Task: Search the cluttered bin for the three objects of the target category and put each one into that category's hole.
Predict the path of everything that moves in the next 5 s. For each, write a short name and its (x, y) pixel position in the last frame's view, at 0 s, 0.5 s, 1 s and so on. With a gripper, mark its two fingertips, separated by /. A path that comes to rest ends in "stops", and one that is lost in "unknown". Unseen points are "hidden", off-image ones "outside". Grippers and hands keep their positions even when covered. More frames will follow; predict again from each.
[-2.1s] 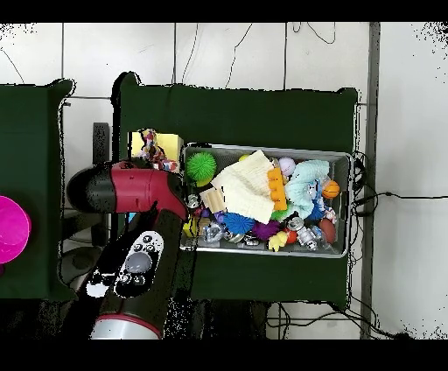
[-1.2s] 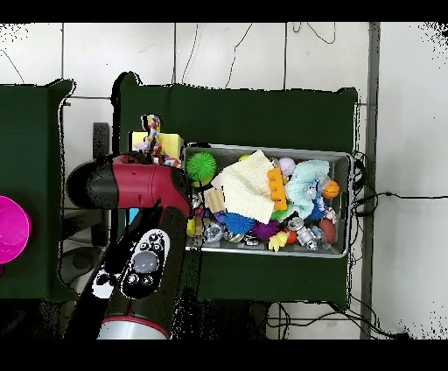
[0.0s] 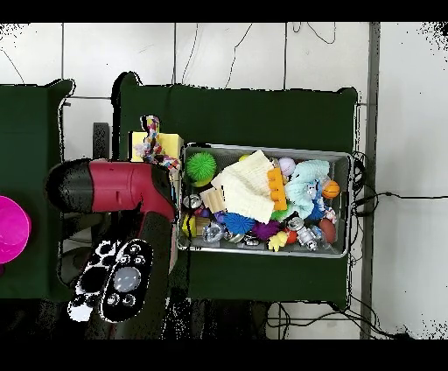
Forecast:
gripper: (129, 171)/(143, 170) (126, 167)/(128, 167) (124, 164)/(124, 164) (125, 163)/(125, 163) (134, 154)/(134, 154) (144, 153)/(144, 153) (149, 152)/(149, 152) (151, 152)/(151, 152) (153, 160)/(153, 160) (156, 153)/(156, 153) (161, 148)/(161, 148)

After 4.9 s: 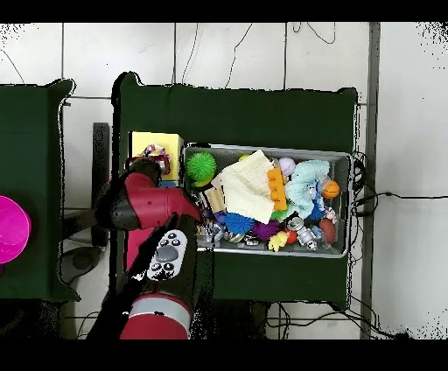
gripper: (158, 148)/(158, 148) (163, 147)/(163, 147) (159, 161)/(159, 161) (143, 167)/(143, 167) (137, 156)/(137, 156) (140, 139)/(140, 139) (145, 135)/(145, 135) (149, 128)/(149, 128) (153, 131)/(153, 131) (161, 143)/(161, 143) (165, 153)/(165, 153)

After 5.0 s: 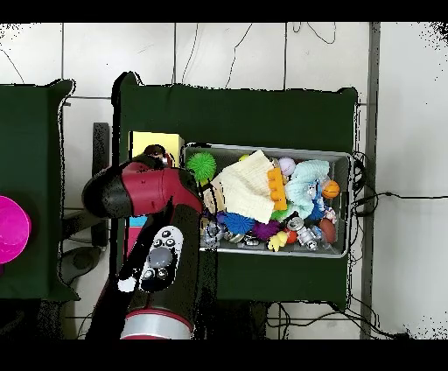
gripper: (165, 153)/(165, 153) (161, 146)/(161, 146) (159, 146)/(159, 146) (153, 154)/(153, 154) (154, 155)/(154, 155) (151, 154)/(151, 154) (150, 158)/(150, 158) (142, 153)/(142, 153) (146, 152)/(146, 152) (155, 153)/(155, 153) (158, 147)/(158, 147)

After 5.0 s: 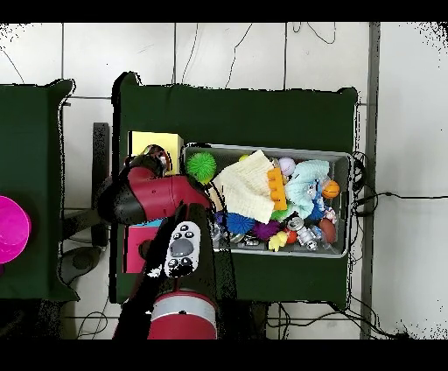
gripper: (158, 147)/(158, 147) (159, 153)/(159, 153) (165, 152)/(165, 152) (164, 151)/(164, 151) (164, 152)/(164, 152) (164, 155)/(164, 155) (164, 154)/(164, 154) (163, 154)/(163, 154) (164, 155)/(164, 155) (166, 142)/(166, 142) (186, 130)/(186, 130)

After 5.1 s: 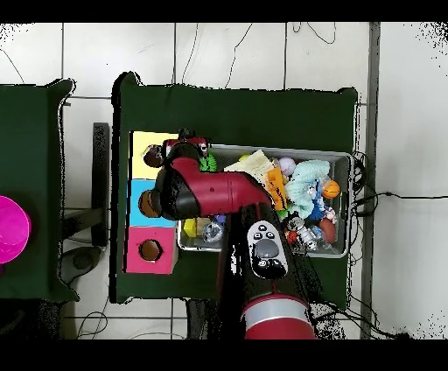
gripper: (189, 129)/(189, 129) (206, 137)/(206, 137) (217, 140)/(217, 140) (220, 154)/(223, 153) (222, 164)/(237, 161) (235, 168)/(250, 164) (244, 164)/(258, 160) (247, 167)/(260, 162) (249, 175)/(262, 171) (256, 178)/(256, 178) (261, 174)/(261, 174)

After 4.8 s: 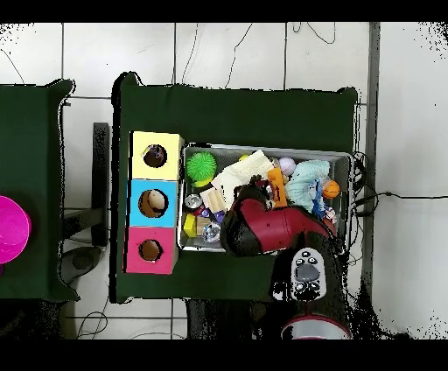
gripper: (260, 175)/(260, 175) (255, 185)/(257, 184) (242, 201)/(255, 197) (242, 209)/(256, 206) (236, 221)/(249, 218) (231, 231)/(243, 227) (235, 225)/(247, 221) (247, 208)/(260, 204) (248, 183)/(261, 179) (251, 161)/(266, 157) (267, 162)/(282, 158)

